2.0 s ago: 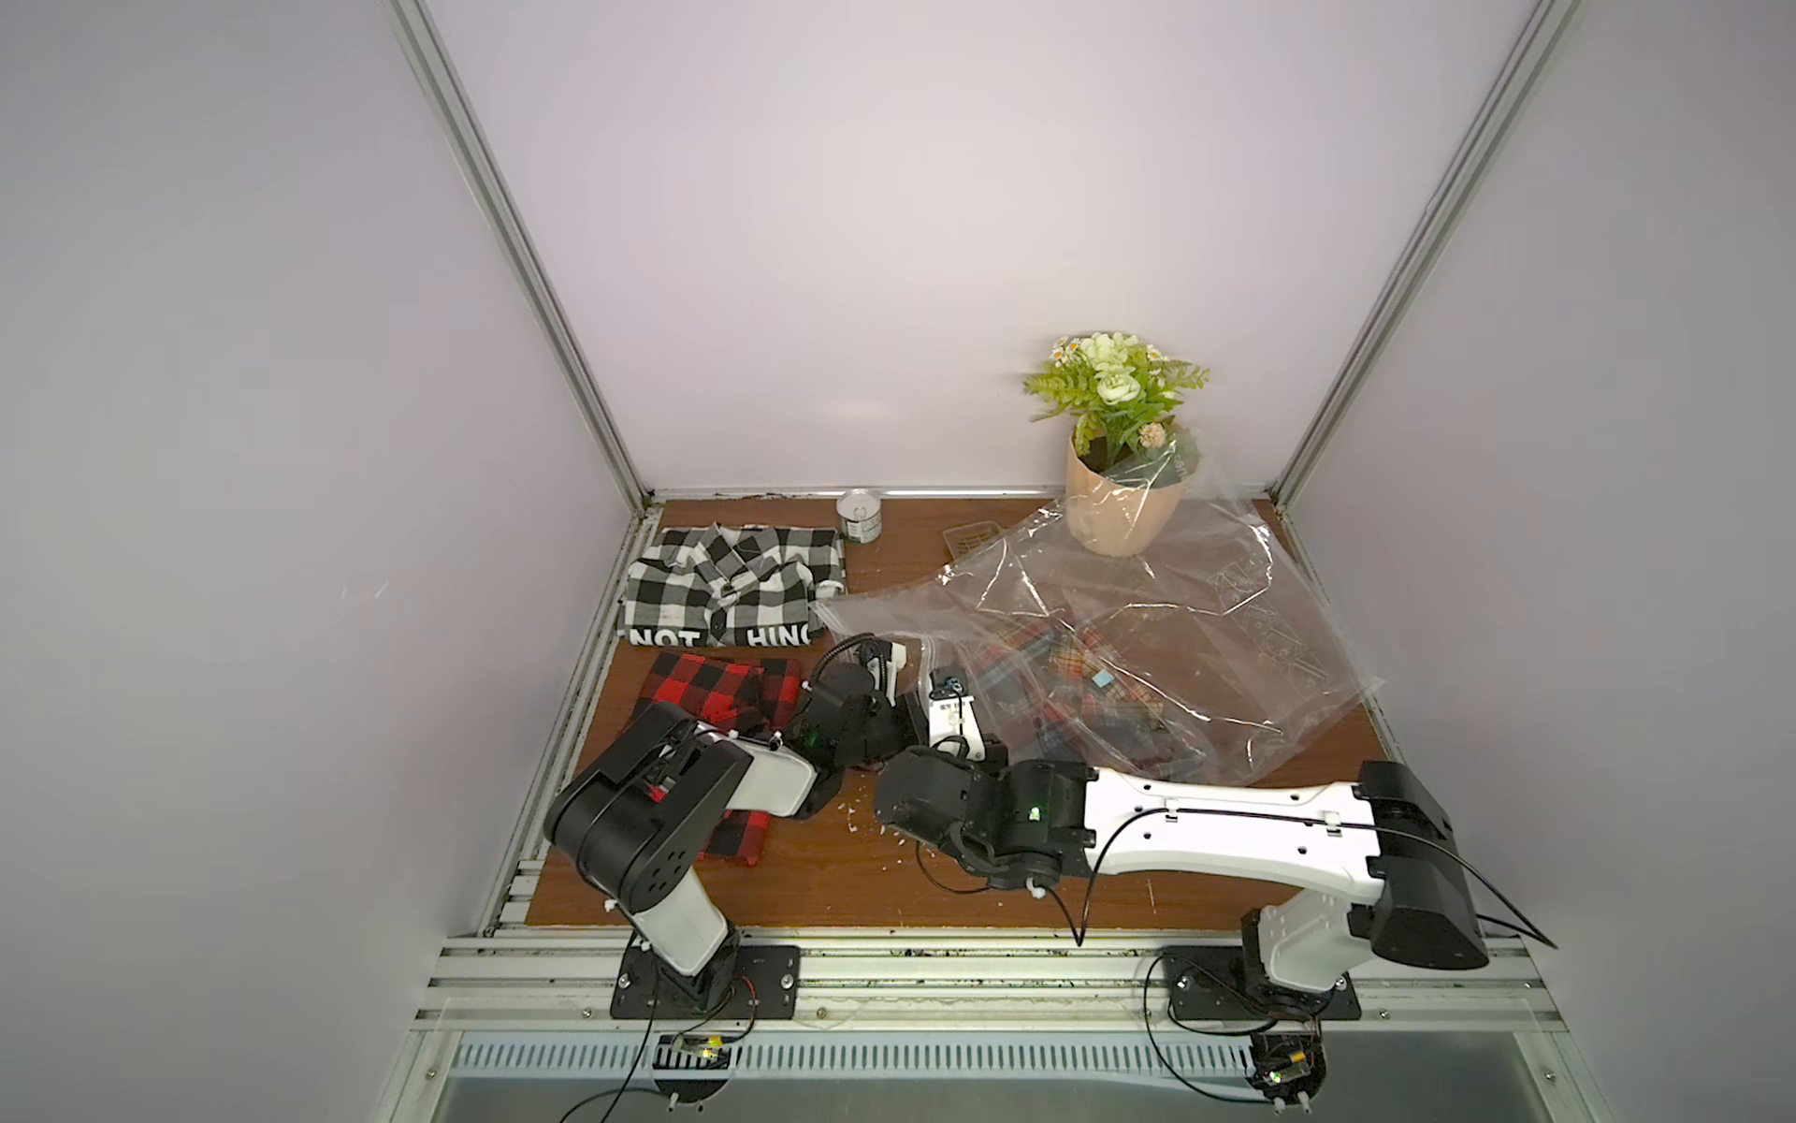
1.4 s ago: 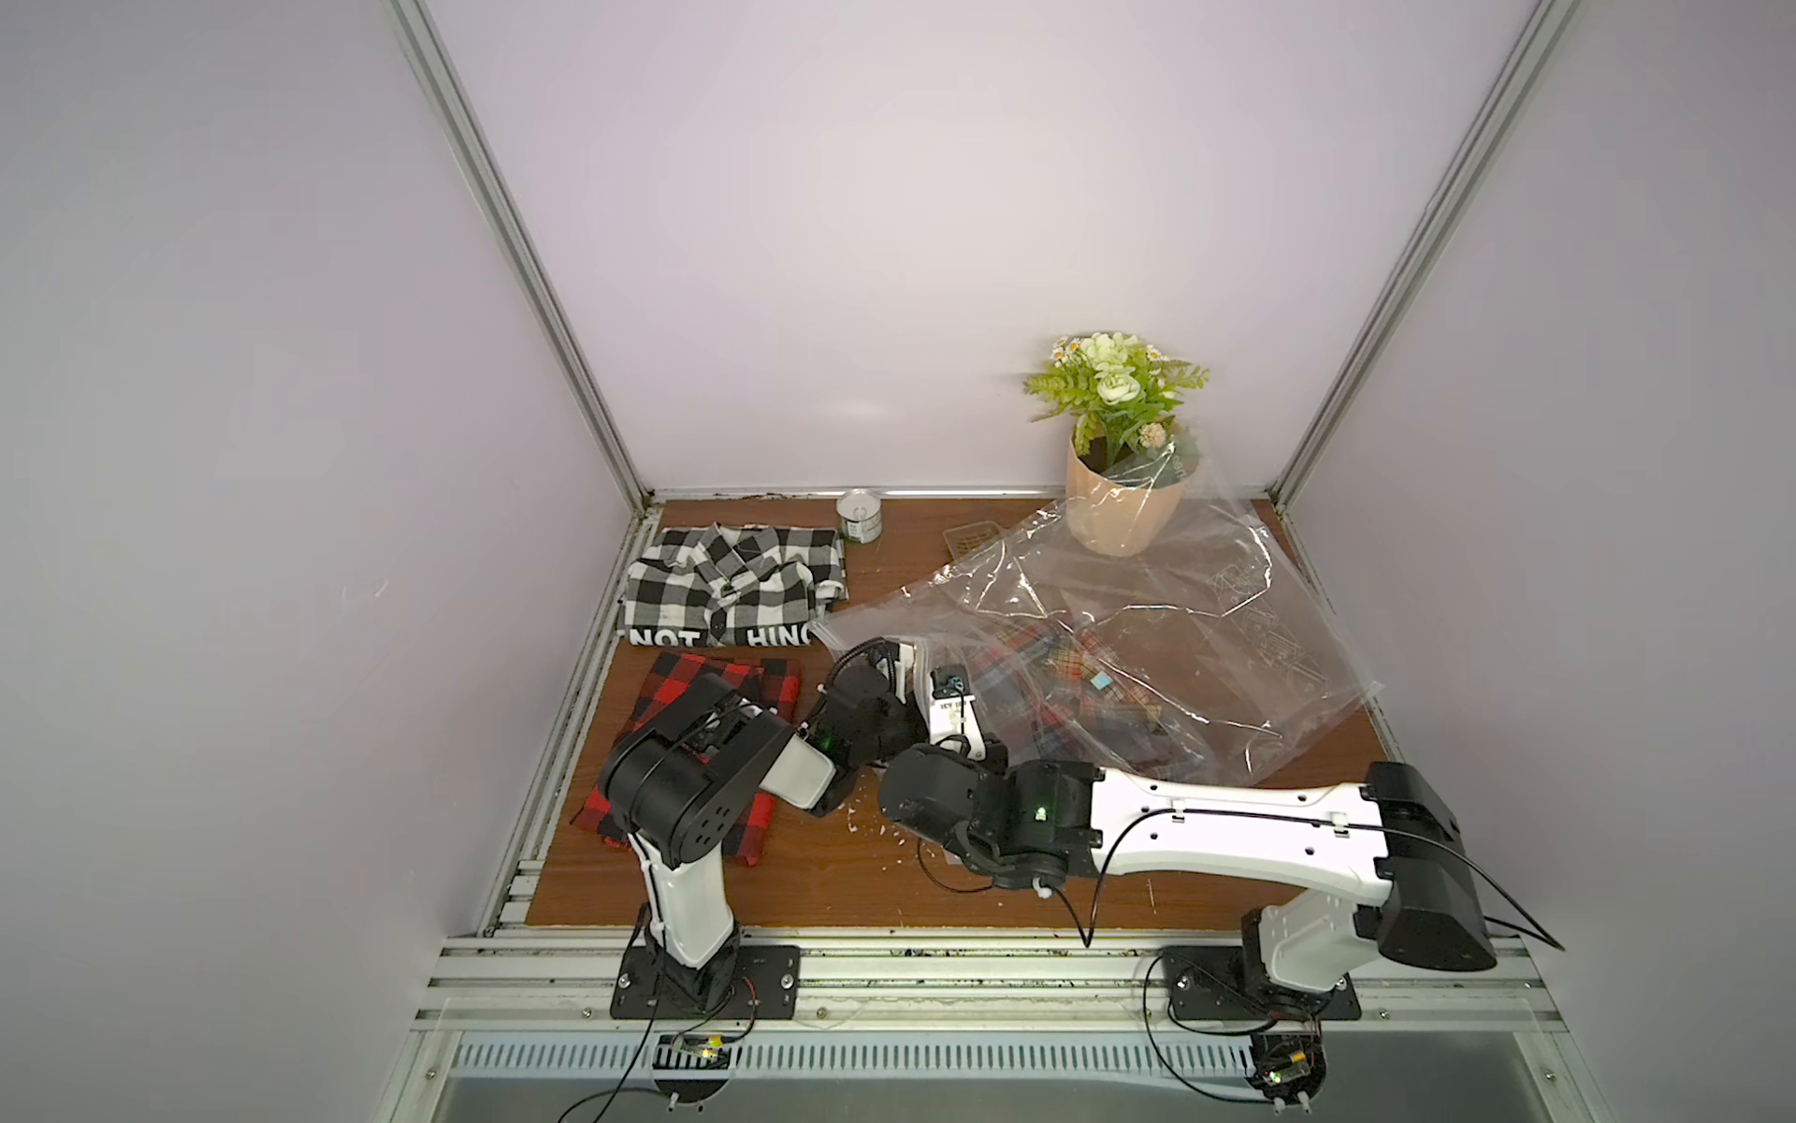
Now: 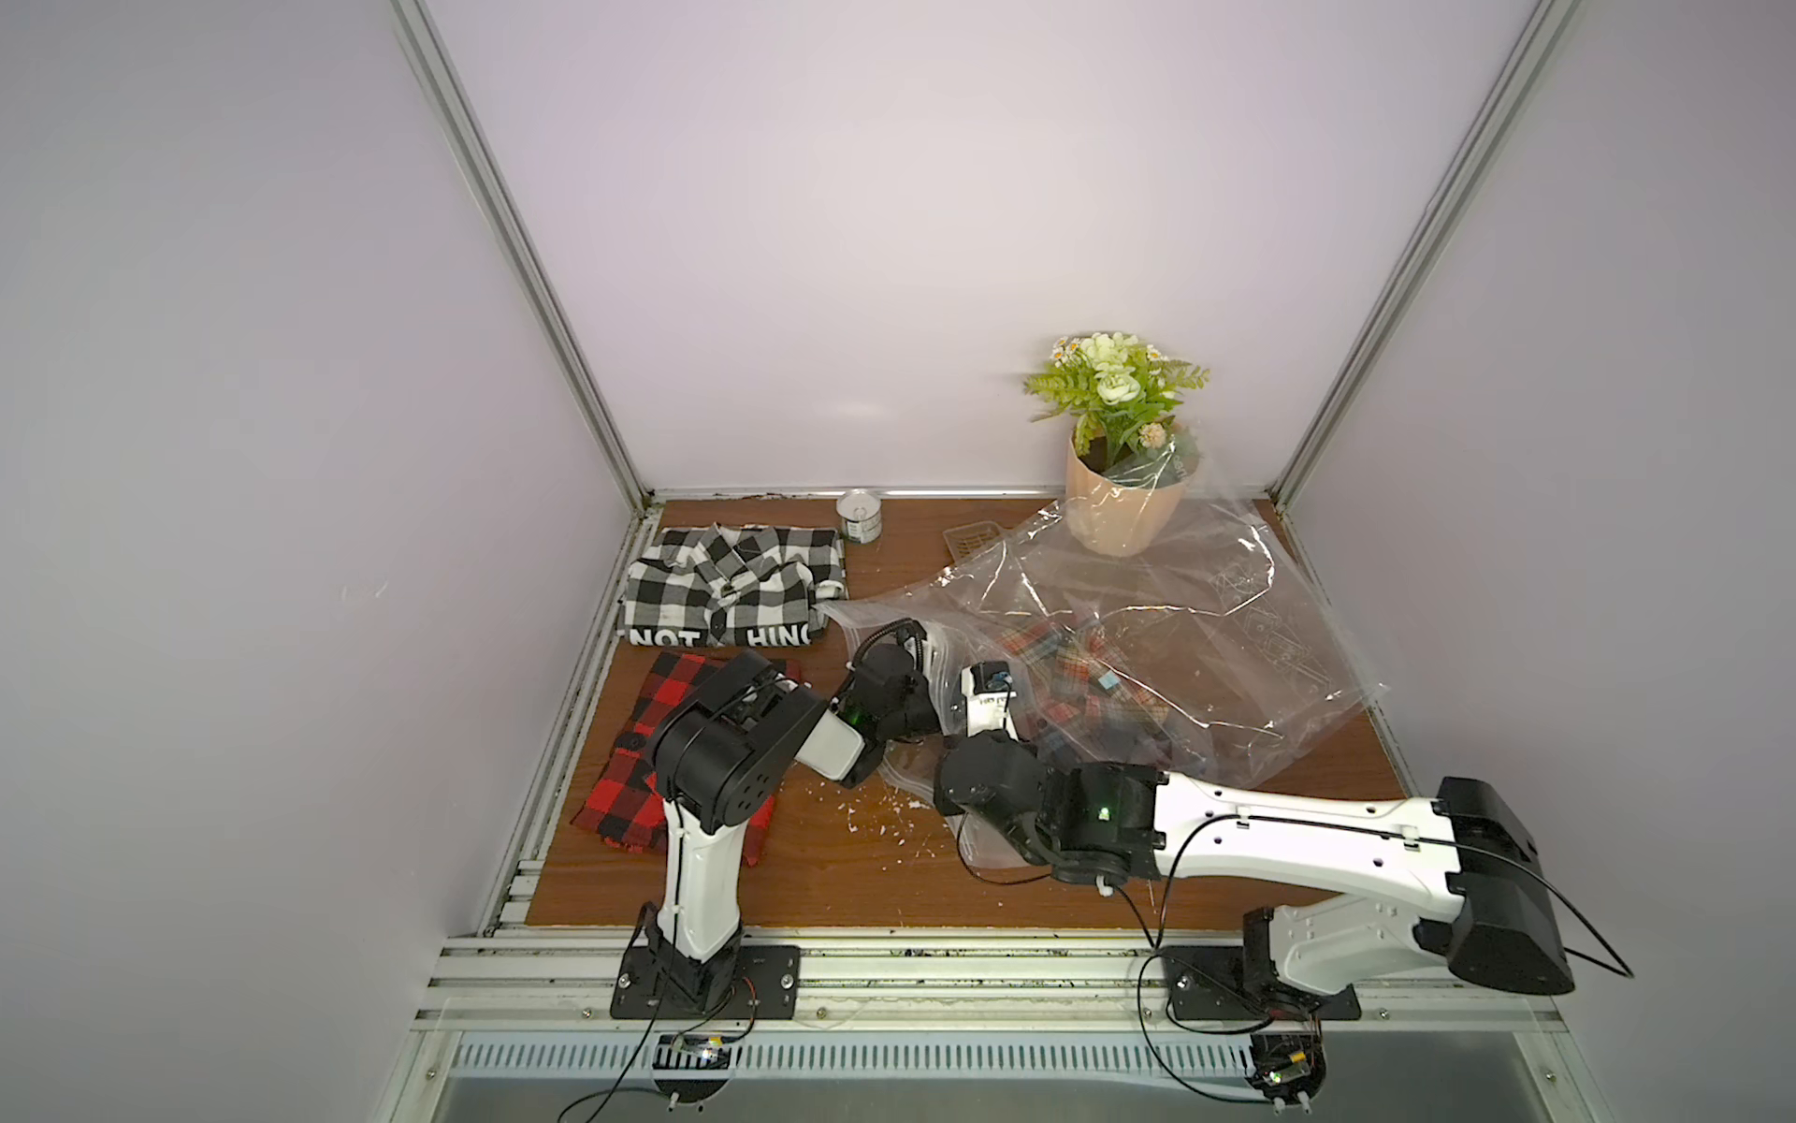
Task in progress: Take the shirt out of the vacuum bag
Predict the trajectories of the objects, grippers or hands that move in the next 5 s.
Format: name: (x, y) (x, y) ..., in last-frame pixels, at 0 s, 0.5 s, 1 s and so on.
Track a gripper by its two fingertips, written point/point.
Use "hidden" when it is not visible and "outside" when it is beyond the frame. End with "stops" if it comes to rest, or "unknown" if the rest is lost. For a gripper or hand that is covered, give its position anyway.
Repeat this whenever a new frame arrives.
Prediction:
multicolored plaid shirt: (1069, 736) (1064, 738) (1050, 741) (1042, 743) (1019, 743) (979, 738) (934, 734) (899, 738) (869, 744) (834, 747) (808, 744)
clear plastic vacuum bag: (1108, 663) (1108, 663) (1094, 670) (1087, 675) (1079, 682) (1069, 686) stops
left gripper: (962, 691)/(965, 722) (965, 693)/(968, 722) (935, 710)/(935, 724) (922, 718)/(922, 729) (900, 716)/(900, 728) (864, 712)/(865, 723) (827, 711)/(830, 722) (797, 713)/(800, 724) (772, 712)/(775, 723) (744, 705)/(746, 716) (724, 696)/(727, 707)
right gripper: (940, 744)/(943, 764) (960, 707)/(962, 755) (1072, 658)/(1061, 701) (1153, 671)/(1139, 704) (1174, 696)/(1166, 714) (1188, 707)/(1185, 719) (1193, 707)/(1191, 719) stops

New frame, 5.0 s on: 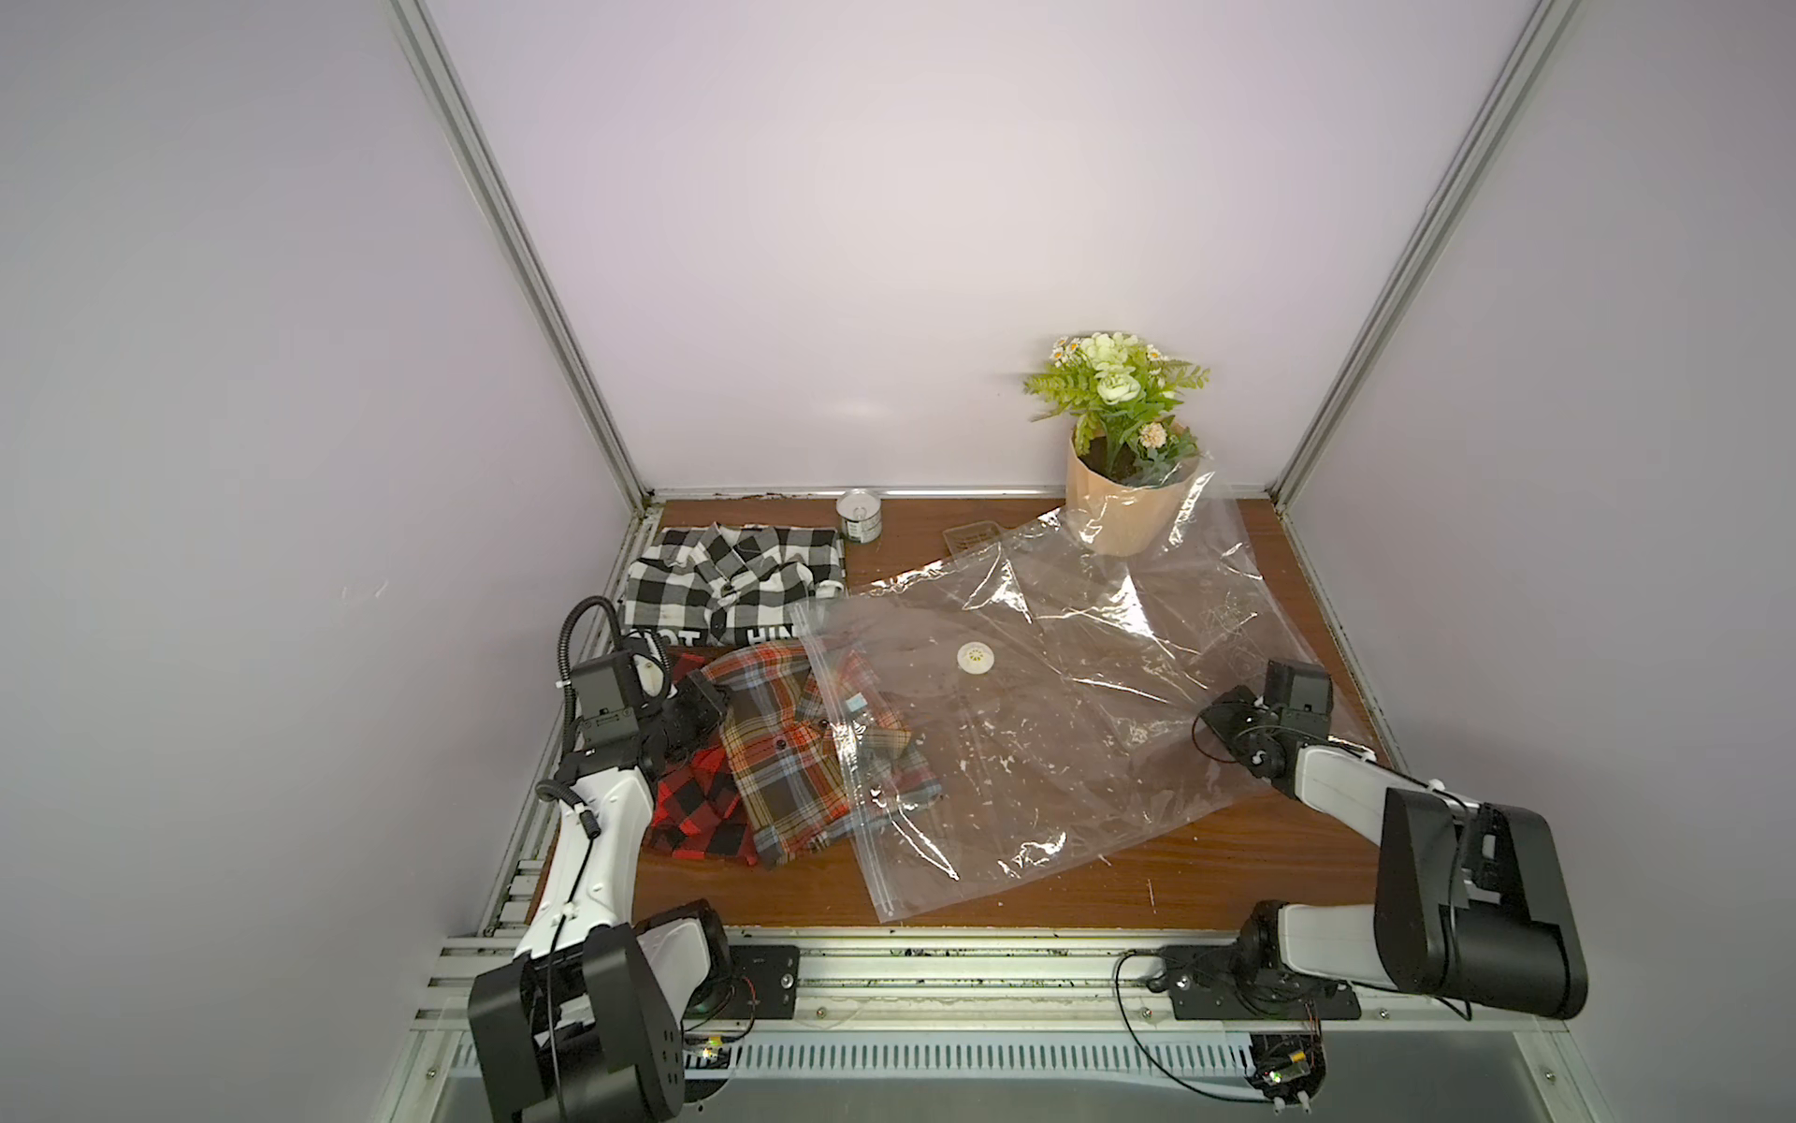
multicolored plaid shirt: (808, 744) (775, 741) stops
left gripper: (724, 696)/(727, 707) (702, 685)/(704, 696) (689, 682)/(693, 695) (691, 672)/(701, 693) (715, 645)/(735, 683) (796, 645)/(800, 688) (901, 666)/(886, 710) (940, 695)/(927, 725) (947, 709)/(941, 723) stops
right gripper: (1204, 707)/(1201, 719) (1212, 707)/(1209, 719) (1220, 711)/(1217, 723) (1225, 711)/(1222, 724) (1230, 704)/(1225, 724) (1234, 675)/(1225, 705) (1259, 630)/(1241, 665) (1261, 600)/(1252, 637) (1261, 588)/(1261, 610) (1245, 592)/(1248, 605) (1247, 597)/(1249, 609)

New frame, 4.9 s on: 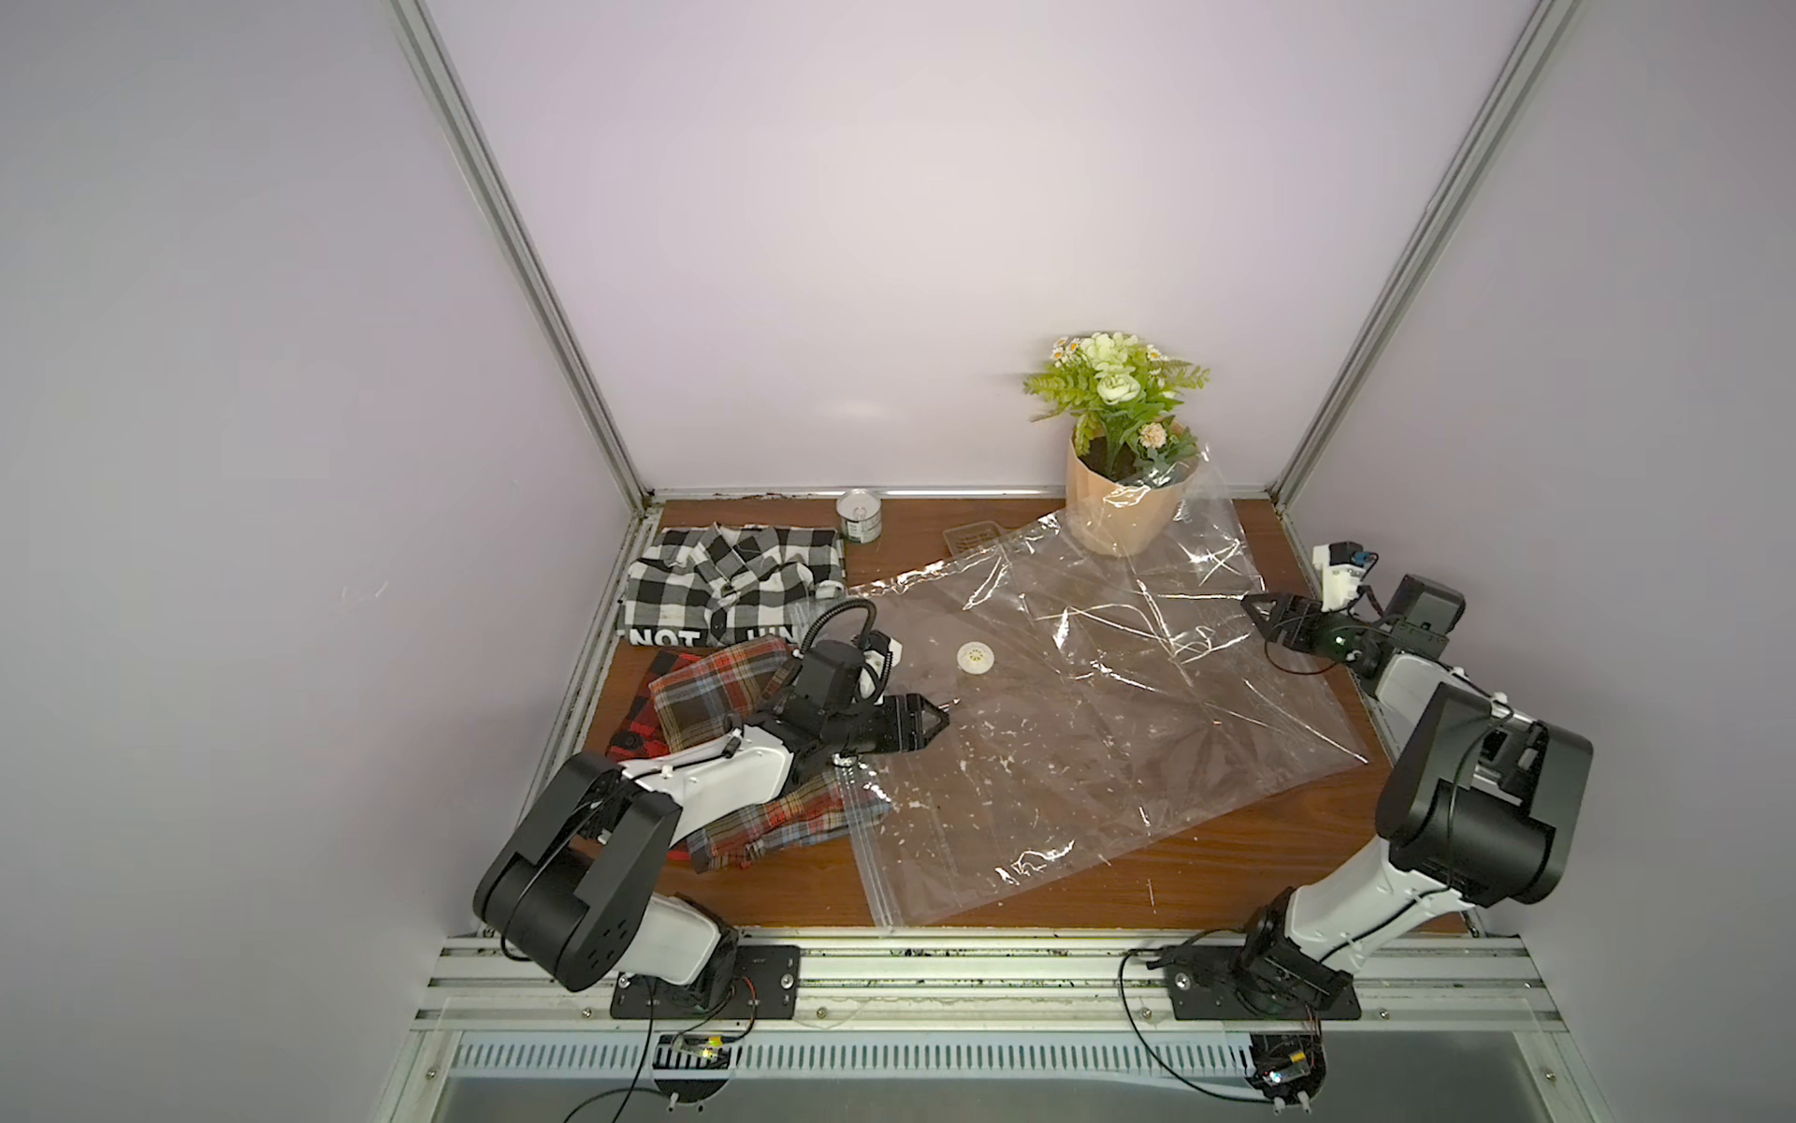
clear plastic vacuum bag: (1064, 691) (1072, 691) (1081, 688) (1117, 693) (1164, 696) (1184, 692) (1151, 695) (1124, 699) (1088, 711) (1065, 722) (1052, 724)
left gripper: (948, 716)/(946, 724) (948, 716)/(946, 724) (948, 716)/(946, 724) (960, 719)/(957, 727) (986, 709)/(983, 718) (1020, 692)/(1017, 702) (1054, 688)/(1051, 699) (1063, 693)/(1060, 704) (1059, 707)/(1056, 716) (1056, 697)/(1053, 707) (986, 653)/(972, 684)
right gripper: (1243, 598)/(1246, 609) (1263, 595)/(1263, 606) (1274, 581)/(1274, 592) (1311, 578)/(1308, 590) (1353, 576)/(1347, 587) (1365, 578)/(1360, 589) (1286, 558)/(1282, 572) (1223, 559)/(1220, 573) (1148, 589)/(1148, 601) (1091, 609)/(1091, 620) (1056, 630)/(1056, 641)

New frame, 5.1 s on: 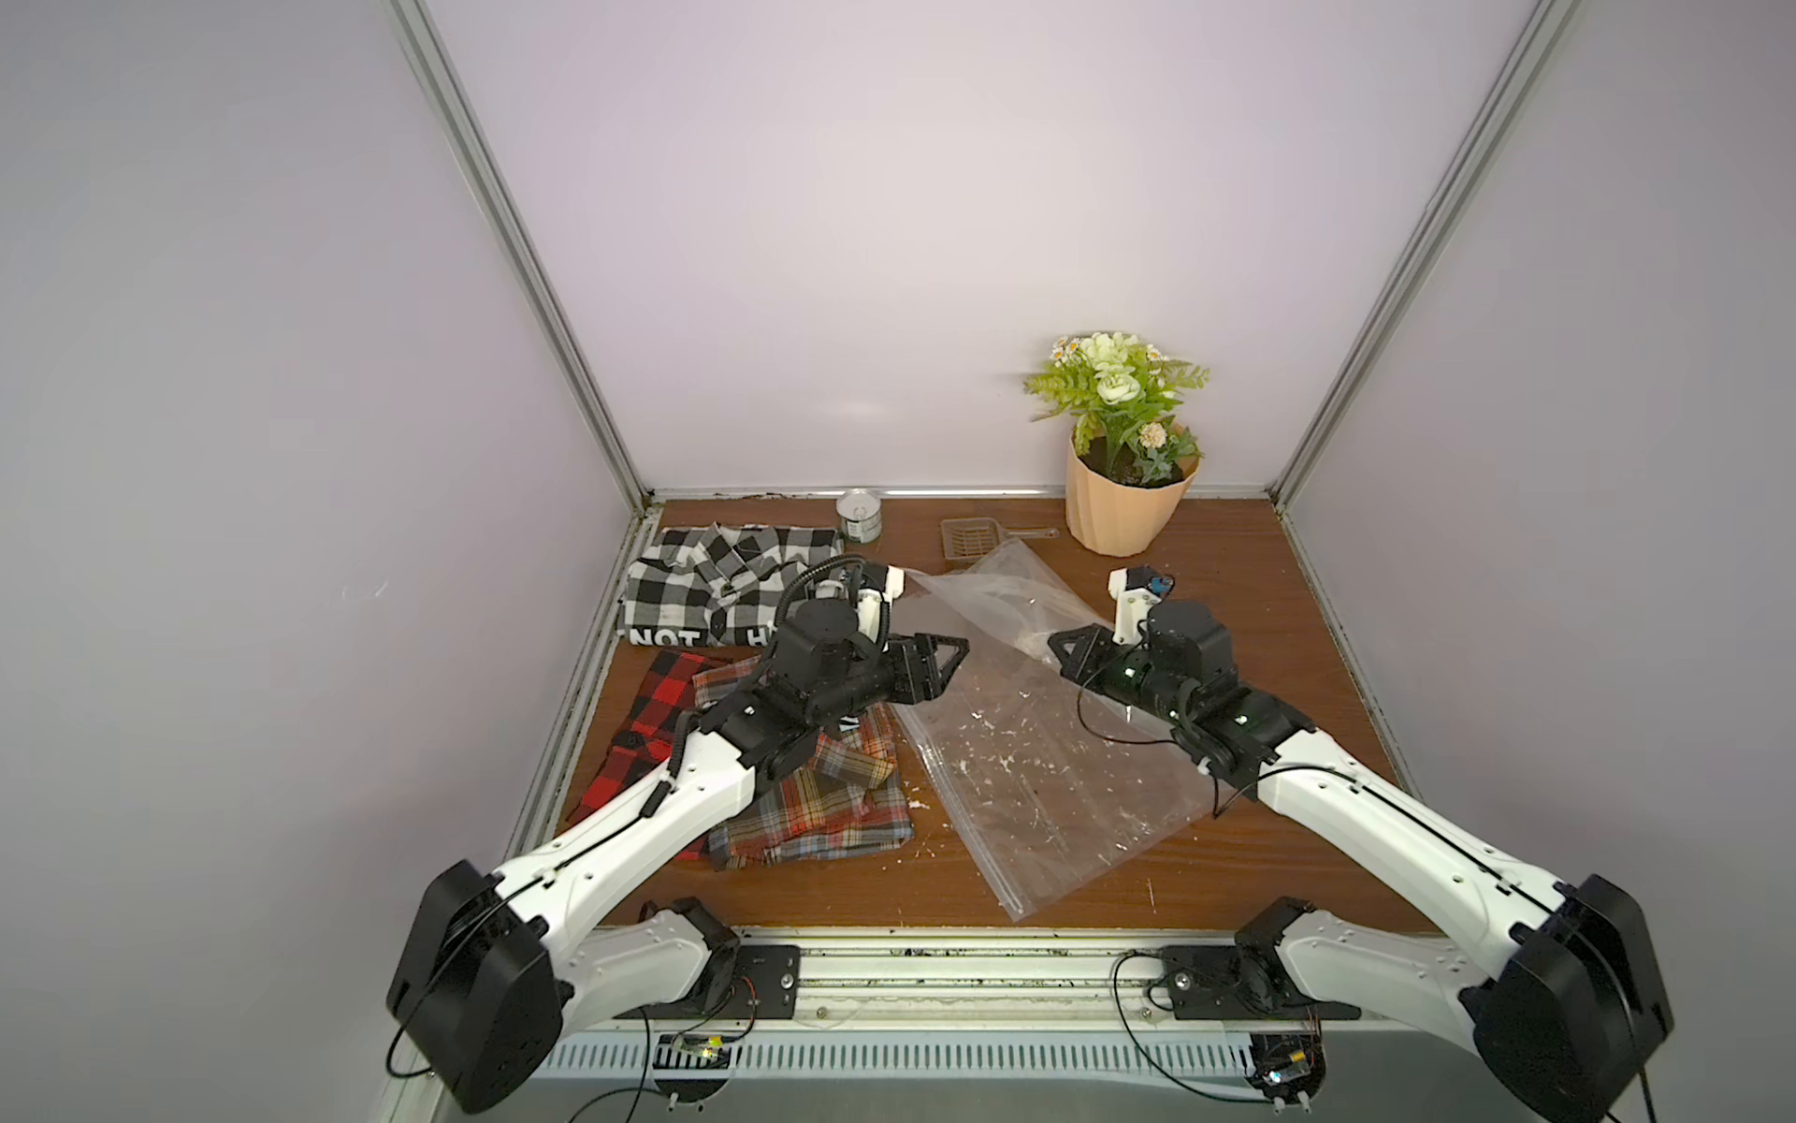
clear plastic vacuum bag: (1050, 724) (1030, 716) (1037, 711) (1041, 713) (1050, 713) (1073, 719) (1099, 732) (1106, 736) (1106, 736) (1118, 736) (1206, 741)
left gripper: (968, 643)/(951, 679) (960, 654)/(943, 693) (952, 651)/(935, 693) (954, 665)/(937, 705) (981, 679)/(968, 711) (998, 682)/(985, 711) (1006, 678)/(992, 706) (957, 640)/(940, 679) (835, 650)/(838, 689) (771, 662)/(784, 701) (740, 689)/(759, 720)
right gripper: (1050, 634)/(1050, 646) (985, 663)/(985, 674) (946, 664)/(945, 685) (976, 632)/(982, 671) (1036, 661)/(1035, 689) (1098, 681)/(1093, 700) (1188, 724)/(1183, 739) (1122, 677)/(1131, 716) (978, 693)/(981, 724) (946, 671)/(943, 697) (1030, 639)/(1024, 665)

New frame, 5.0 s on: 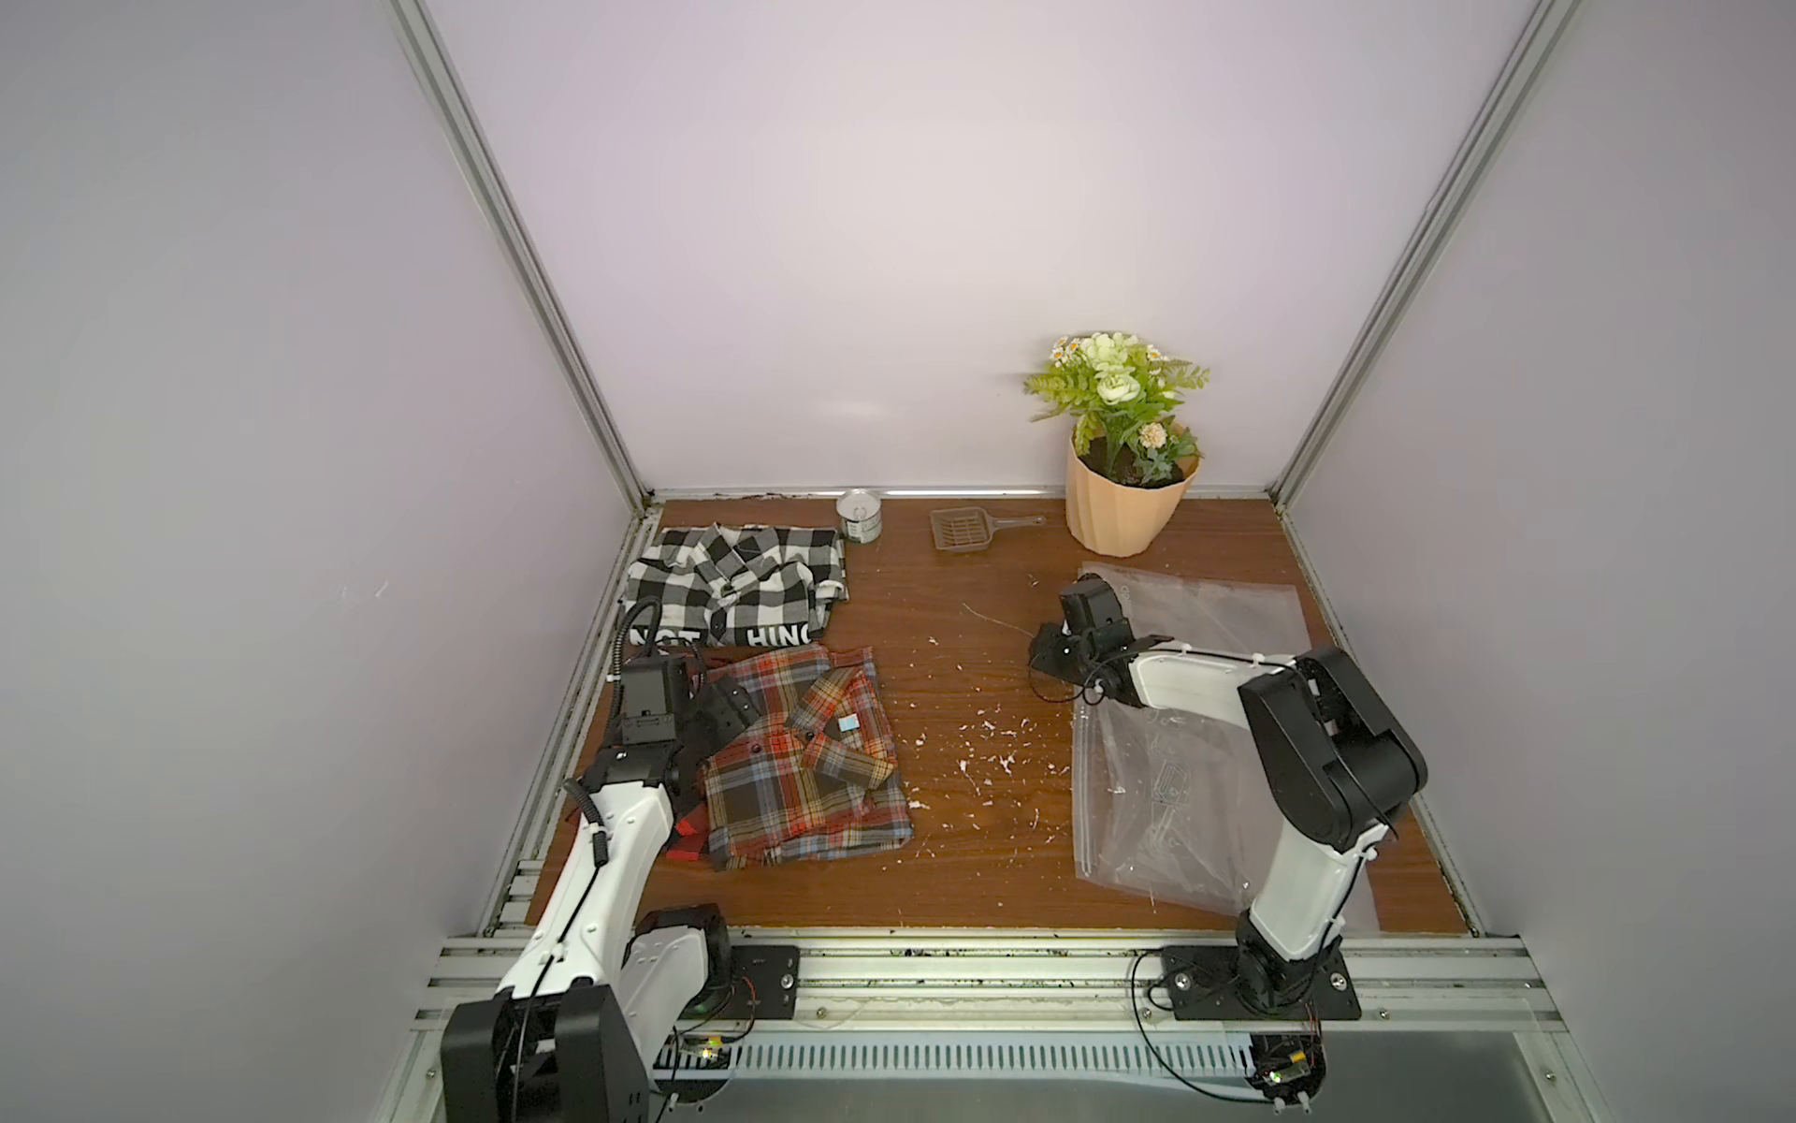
multicolored plaid shirt: (797, 755) (797, 755) (806, 754) (830, 750) (875, 747) (904, 733) (913, 710) (920, 689) (930, 674) (941, 658) (955, 641)
red and black checked shirt: (693, 755) (693, 755) (693, 755) (693, 755) (693, 755) (693, 755) (693, 755) (693, 755) (693, 755) (706, 754) (754, 749)
left gripper: (738, 691)/(758, 722) (735, 705)/(755, 736) (765, 718)/(771, 739) (791, 726)/(792, 741) (833, 727)/(831, 741) (860, 693)/(857, 707) (868, 672)/(867, 686) (848, 663)/(850, 681) (801, 664)/(808, 692) (779, 670)/(789, 703) (828, 689)/(834, 718)
right gripper: (1036, 637)/(1030, 663) (1005, 612)/(1010, 646) (998, 613)/(1006, 647) (994, 617)/(1002, 651) (1001, 630)/(1009, 666) (1020, 636)/(1024, 675) (1009, 647)/(1017, 687) (982, 655)/(991, 693) (945, 658)/(949, 693) (925, 655)/(925, 689) (951, 637)/(951, 671)

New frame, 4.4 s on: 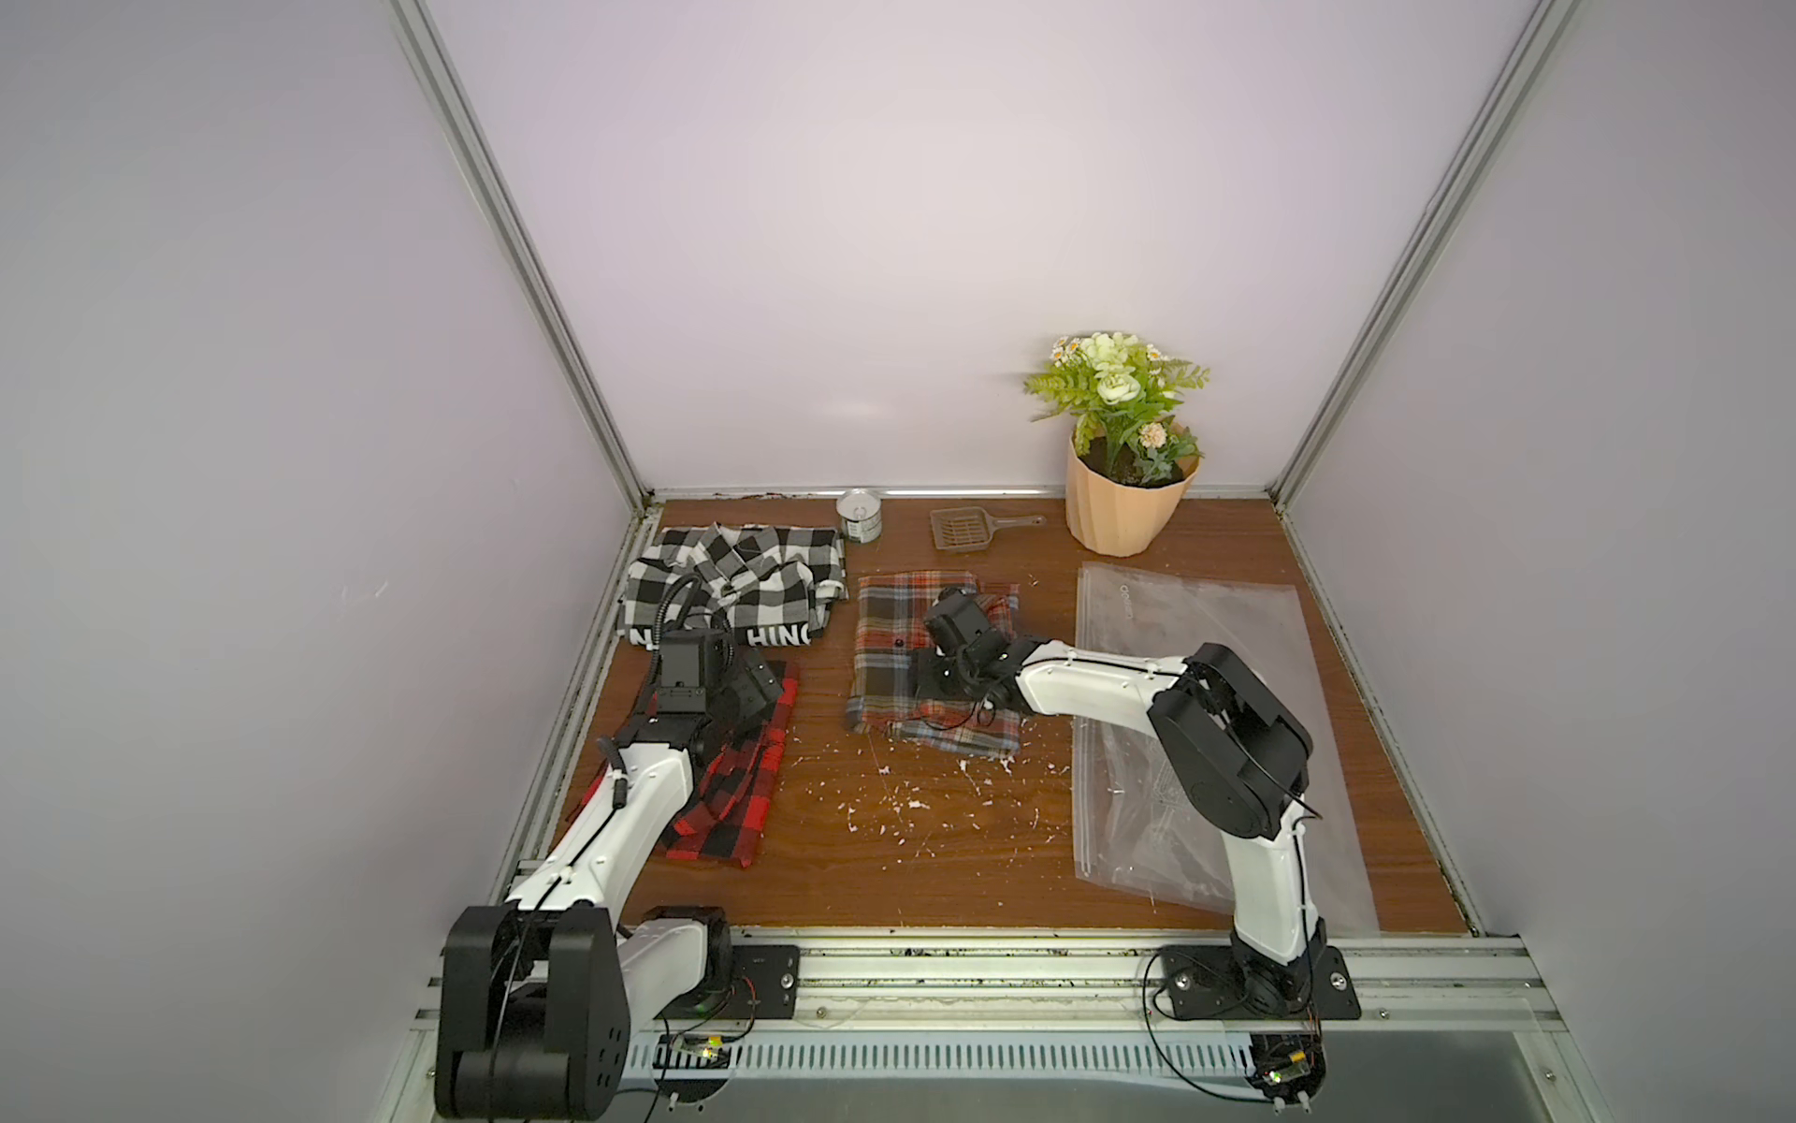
multicolored plaid shirt: (937, 663) (951, 646) (965, 628) (979, 615) stops
red and black checked shirt: (693, 755) (741, 750) (789, 745) (841, 745) (892, 761) stops
left gripper: (766, 665)/(777, 699) (815, 684)/(822, 714) (864, 703)/(867, 729) (917, 723)/(916, 747) (951, 721)/(948, 749) (853, 618)/(862, 649) (831, 562)/(836, 584) (842, 571)/(845, 588) (842, 528)/(848, 570) (721, 629)/(769, 629) (676, 685)/(758, 677)
right gripper: (918, 660)/(918, 693) (944, 642)/(944, 675) (970, 624)/(970, 657) (991, 610)/(991, 645) (994, 616)/(994, 655) (998, 620)/(998, 657) (999, 632)/(999, 670) (1006, 637)/(1006, 678) (1016, 615)/(1013, 663) (1198, 623)/(1252, 643) (1176, 677)/(1263, 691)

